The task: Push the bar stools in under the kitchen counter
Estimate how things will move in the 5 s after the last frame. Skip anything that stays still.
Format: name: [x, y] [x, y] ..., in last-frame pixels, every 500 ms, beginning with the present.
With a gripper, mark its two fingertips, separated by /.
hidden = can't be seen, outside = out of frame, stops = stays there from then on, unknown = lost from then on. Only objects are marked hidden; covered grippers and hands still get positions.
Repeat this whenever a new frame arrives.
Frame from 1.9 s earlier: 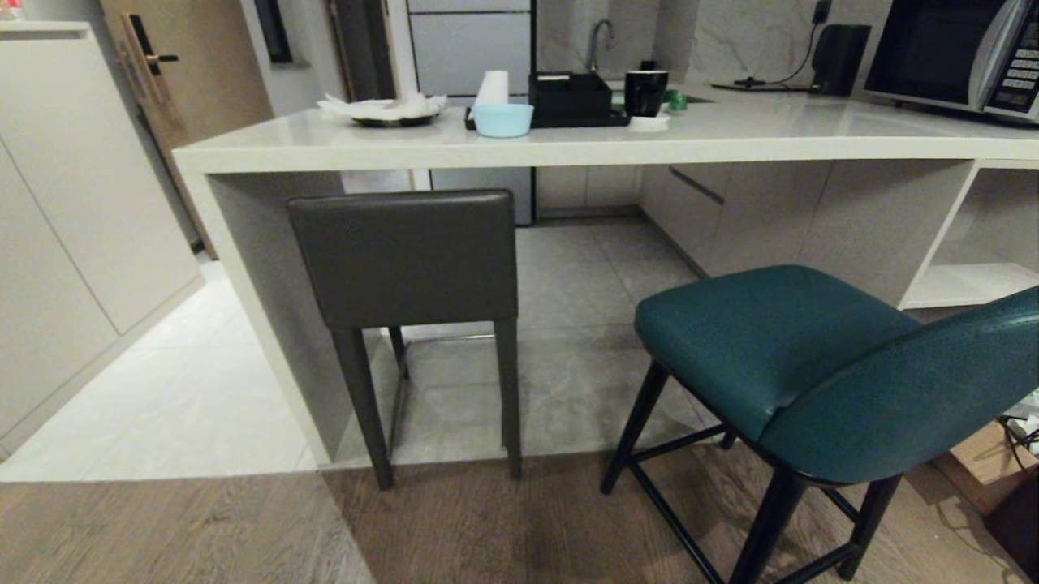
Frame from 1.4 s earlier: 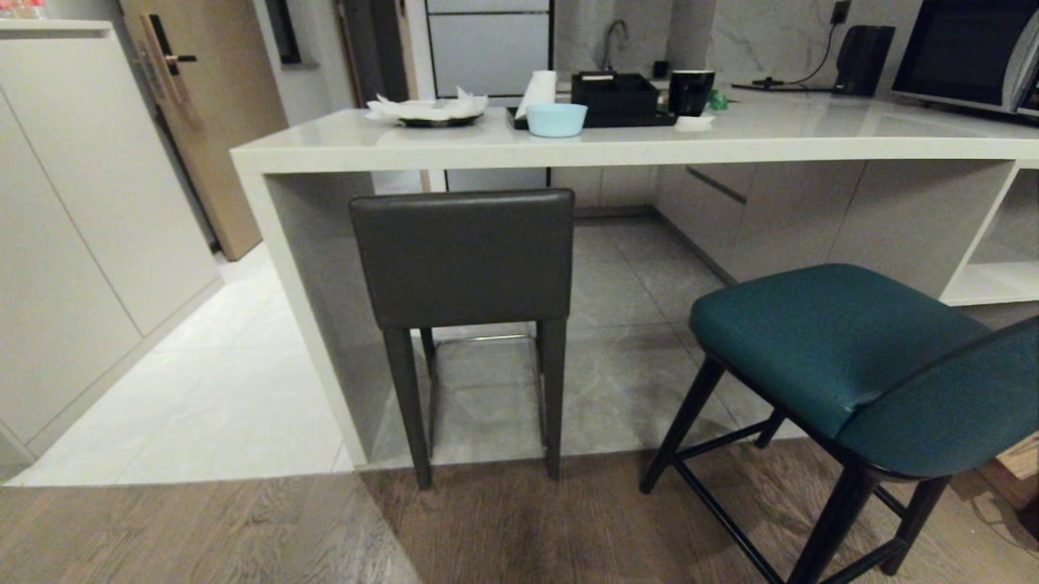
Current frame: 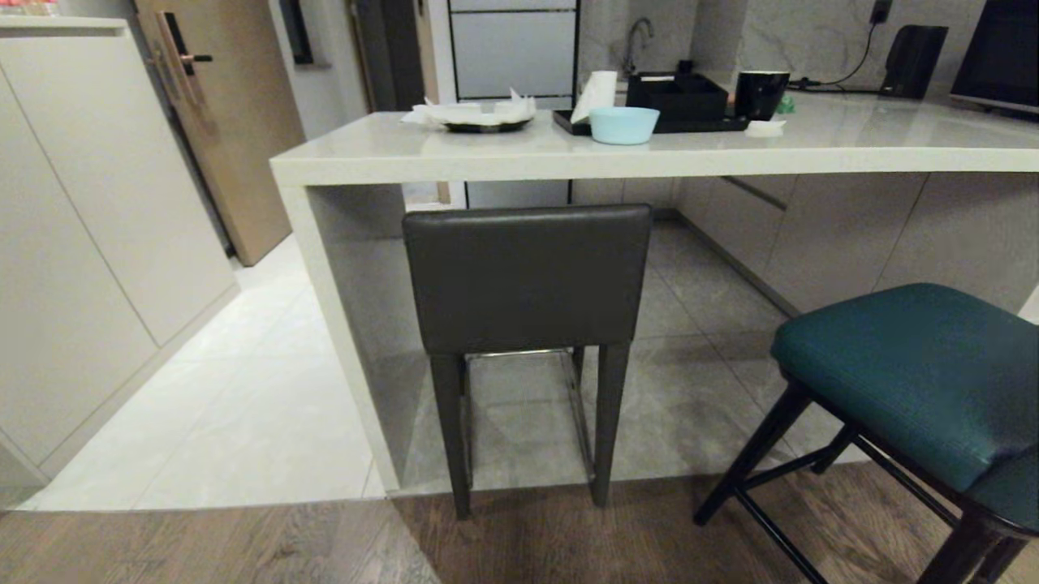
dark grey bar stool: [526, 331] [530, 363] [534, 406] [541, 441] stops
robot's left gripper: outside outside outside outside outside [27, 557]/[31, 558] [54, 514]/[98, 529] [67, 443]/[153, 447] [217, 447]/[259, 501] [289, 417]/[310, 482] [321, 394]/[339, 458]
robot's right gripper: outside outside outside outside outside outside outside [1016, 461]/outside [898, 448]/[936, 418] [829, 451]/[841, 399] [783, 451]/[791, 398]

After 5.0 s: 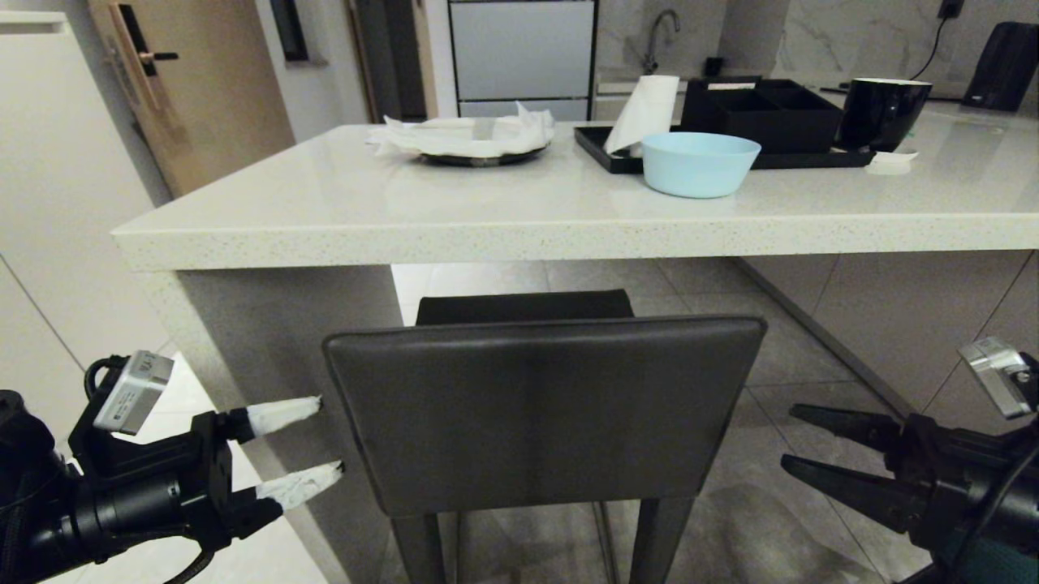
robot's left gripper: [321, 394]/[339, 458] [336, 394]/[356, 445] [360, 386]/[380, 432] [364, 384]/[389, 425] [372, 384]/[397, 429] [372, 386]/[398, 434] [373, 387]/[398, 434] [376, 396]/[401, 447] [375, 401]/[399, 454] [375, 405]/[398, 460] [384, 403]/[407, 460]
robot's right gripper: [783, 451]/[791, 398] [757, 430]/[766, 381] [719, 430]/[721, 374] [702, 425]/[704, 371] [700, 428]/[703, 374] [700, 430]/[703, 377] [700, 427]/[704, 374] [701, 426]/[705, 374] [703, 429]/[707, 375] [705, 424]/[711, 370] [714, 424]/[729, 376]

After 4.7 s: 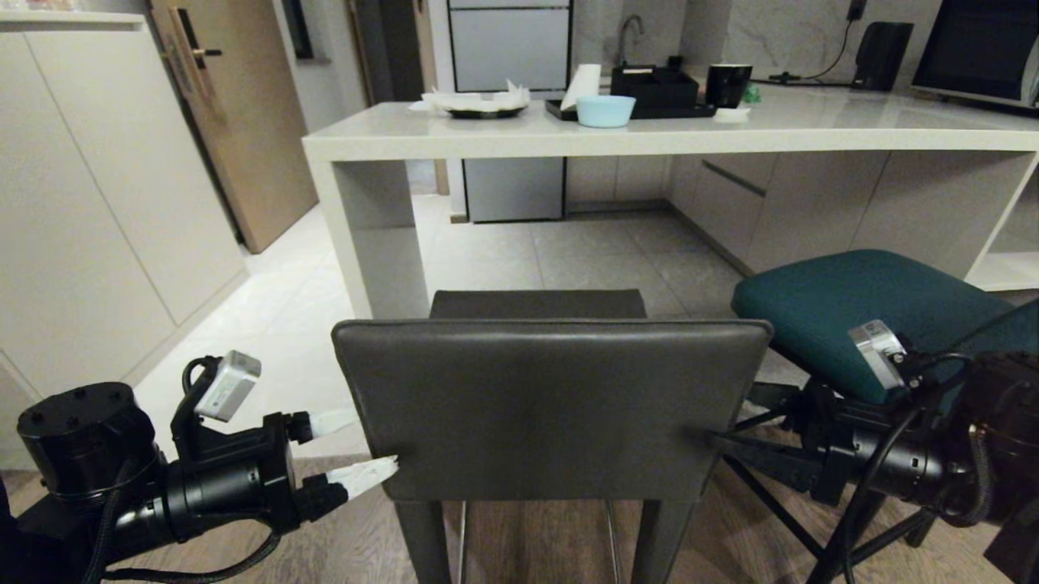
dark grey bar stool: [547, 433] [562, 428] [576, 423] [589, 418] [583, 415] [581, 414] [564, 408] stops
robot's left gripper: [375, 402]/[399, 455] [398, 406]/[416, 475] [422, 435]/[434, 532] [421, 437]/[436, 535] [418, 435]/[439, 521] [397, 412]/[419, 493] [257, 354]/[276, 412] [154, 375]/[183, 414] [109, 382]/[130, 420] [118, 363]/[118, 424] [121, 384]/[124, 450]
robot's right gripper: [707, 430]/[716, 377] [717, 409]/[738, 370] [703, 380]/[735, 353] [689, 381]/[723, 355] [683, 381]/[717, 355] [683, 380]/[719, 356] [656, 371]/[694, 346] [660, 376]/[697, 351] [698, 396]/[737, 367] [755, 357]/[806, 343] [747, 367]/[799, 352]

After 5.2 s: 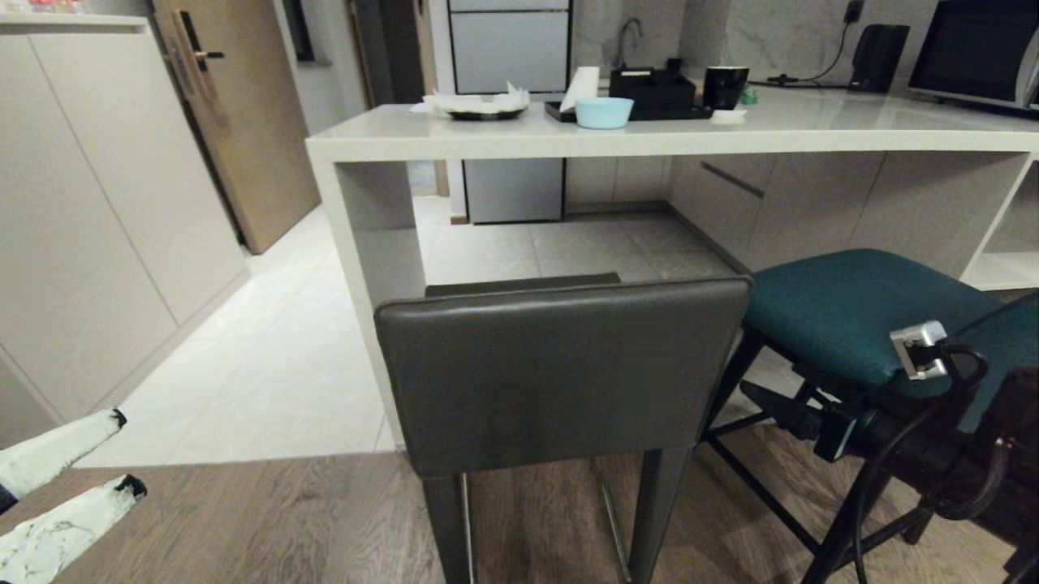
dark grey bar stool: [557, 406] [557, 406] [557, 406] [557, 406] [557, 406] [557, 406] [557, 406] [569, 410] [584, 414] stops
robot's left gripper: [127, 399]/[132, 468] [125, 403]/[130, 473] [130, 414]/[137, 485] [147, 404]/[160, 461] [263, 323]/[299, 344] [330, 329]/[366, 357] [350, 312]/[386, 337] [387, 313]/[420, 343] [408, 334]/[439, 373] [423, 354]/[453, 401] [381, 341]/[416, 380]
robot's right gripper: [743, 376]/[795, 358] [725, 360]/[777, 344] [715, 355]/[765, 341] [716, 358]/[766, 345] [724, 368]/[776, 353] [724, 369]/[775, 350] [723, 375]/[773, 355] [717, 377]/[767, 357] [714, 374]/[766, 358] [707, 362]/[761, 349] [721, 367]/[776, 353]

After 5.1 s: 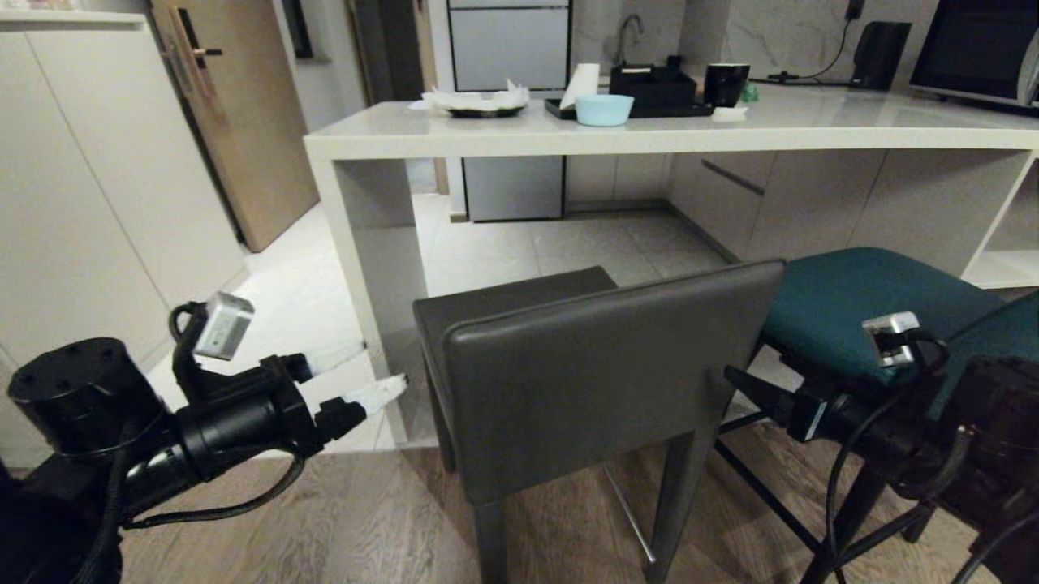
robot's left gripper: [364, 335]/[403, 370] [192, 296]/[234, 316] outside outside outside outside outside stops
robot's right gripper: [726, 363]/[782, 349] [827, 326]/[896, 309] outside outside outside outside outside outside outside stops

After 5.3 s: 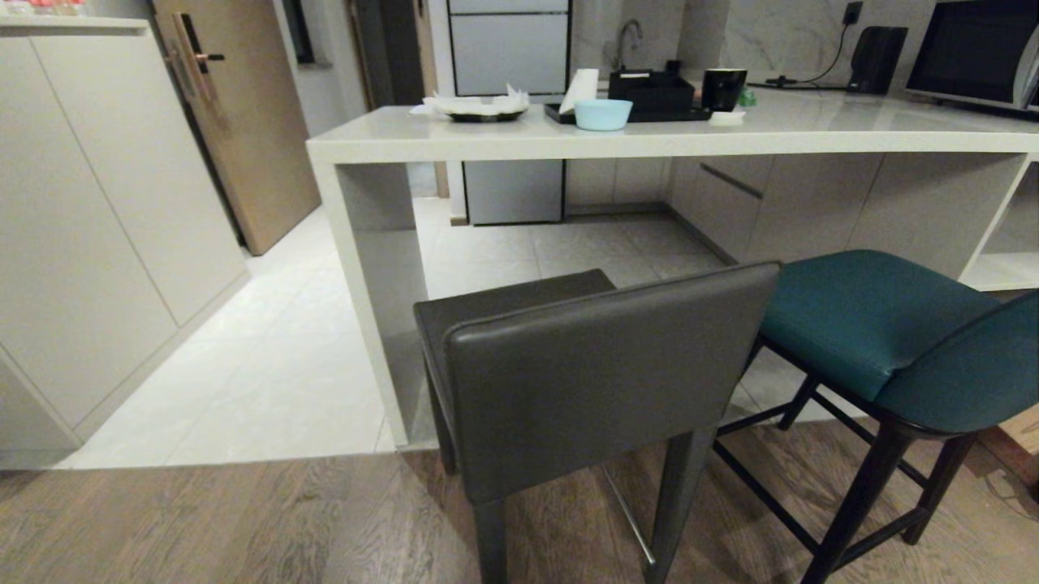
dark grey bar stool: [584, 407] [584, 407] [584, 407] [584, 407] [584, 407] [584, 407] [577, 407] [559, 406] [541, 406] [488, 408] [410, 411]

